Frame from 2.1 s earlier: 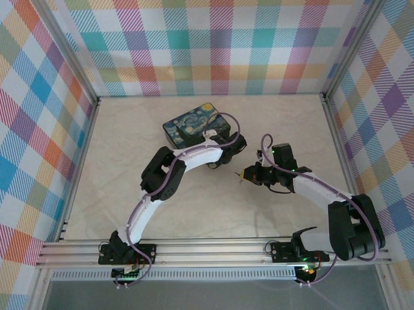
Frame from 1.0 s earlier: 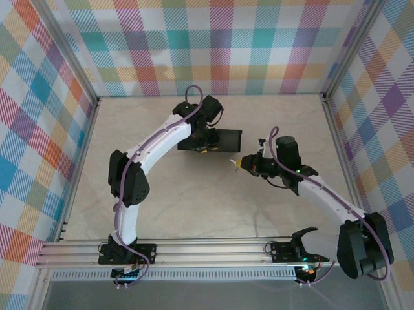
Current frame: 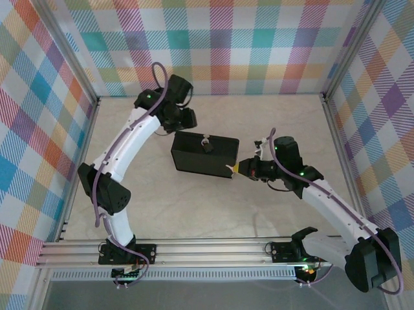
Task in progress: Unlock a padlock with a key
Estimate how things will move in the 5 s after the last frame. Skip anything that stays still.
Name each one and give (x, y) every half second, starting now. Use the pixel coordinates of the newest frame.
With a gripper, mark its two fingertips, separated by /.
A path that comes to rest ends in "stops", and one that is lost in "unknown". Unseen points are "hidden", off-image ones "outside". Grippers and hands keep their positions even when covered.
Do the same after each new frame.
small silver keys on a ring: (232, 169) (229, 165) (226, 161) (223, 157) (226, 160) (230, 162) (233, 164) (232, 163) (231, 161) (230, 156) (230, 154)
robot's left gripper: (176, 125)/(190, 124) (178, 113)/(189, 112) (184, 130)/(193, 127) (190, 142)/(198, 139) (199, 126)/(208, 134) (212, 138)/(210, 152) (215, 143)/(211, 156) (215, 148)/(212, 160) (217, 149)/(215, 155) (218, 147)/(217, 153) (219, 146)/(219, 152)
robot's right gripper: (235, 167)/(235, 167) (221, 168)/(221, 168) (215, 160)/(215, 160) (227, 153)/(227, 153) (235, 158)/(235, 158) (237, 161)/(237, 161) (237, 162)/(237, 162) (236, 161)/(236, 161) (234, 157)/(234, 157) (233, 149)/(233, 149) (234, 150)/(234, 150)

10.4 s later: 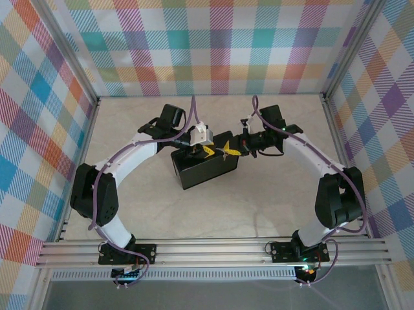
robot's right gripper: (225, 148)/(225, 148) (227, 150)/(227, 150) (227, 150)/(227, 150) (226, 150)/(226, 150) (223, 148)/(223, 148) (220, 146)/(220, 146) (217, 145)/(217, 145) (217, 149)/(217, 149) (215, 148)/(215, 148) (218, 146)/(218, 146) (218, 144)/(218, 144)

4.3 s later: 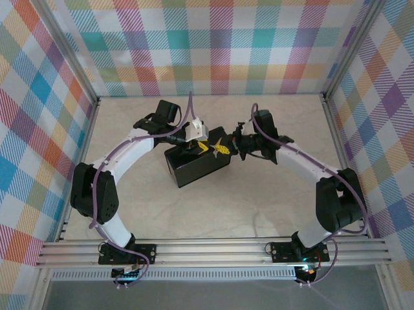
black tin box with painted lid: (198, 157) (201, 157) (203, 158) stops
small black padlock: (203, 144) (205, 144) (207, 146) (209, 147) stops
small silver keys on a ring: (215, 149) (217, 149) (219, 153) (221, 153) stops
robot's left gripper: (208, 143)/(208, 149) (210, 143)/(210, 149) (214, 146)/(214, 151) stops
robot's right gripper: (216, 144)/(216, 144) (216, 145)/(216, 145) (220, 150)/(221, 150) (215, 144)/(217, 146) (216, 147)/(219, 151) (227, 150)/(232, 155) (229, 150)/(232, 152) (227, 146)/(229, 148) (225, 146)/(225, 146) stops

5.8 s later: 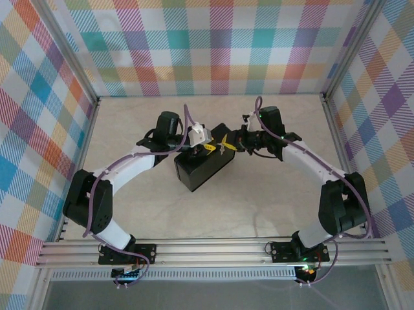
robot's right gripper: (223, 140)/(223, 141) (221, 141)/(222, 142) (223, 147)/(224, 149) (226, 146)/(228, 148) (227, 141)/(229, 143) (224, 142)/(226, 144) (222, 141)/(222, 141) (223, 142)/(223, 142) (221, 142)/(221, 142) (218, 143)/(218, 143) (214, 142)/(214, 142)

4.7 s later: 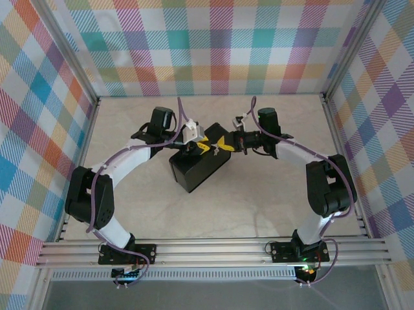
robot's left gripper: (208, 142)/(209, 147) (208, 143)/(209, 148) (208, 143)/(209, 148) (208, 148)/(208, 153) (208, 149)/(207, 154) (208, 149)/(207, 154) (208, 149)/(207, 154) (207, 148)/(207, 153) stops
robot's right gripper: (218, 142)/(218, 142) (214, 142)/(214, 142) (230, 142)/(232, 144) (230, 145)/(234, 140) (223, 145)/(227, 139) (217, 148)/(221, 142) (219, 153)/(223, 146) (217, 149)/(221, 144) (222, 151)/(226, 145) (220, 146)/(223, 140) (215, 148)/(217, 142)

